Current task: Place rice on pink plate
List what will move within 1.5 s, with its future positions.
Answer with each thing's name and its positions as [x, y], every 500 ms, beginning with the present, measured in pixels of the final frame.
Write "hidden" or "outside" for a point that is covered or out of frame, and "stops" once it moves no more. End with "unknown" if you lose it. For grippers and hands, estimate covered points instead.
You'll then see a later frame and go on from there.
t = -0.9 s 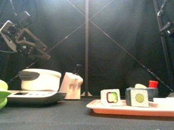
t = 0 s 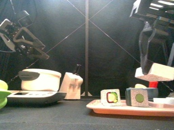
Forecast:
white rice block: [156, 72] [150, 85] [157, 99] [156, 101]
robot's right gripper: [156, 62] [157, 74] [160, 88] [159, 90]

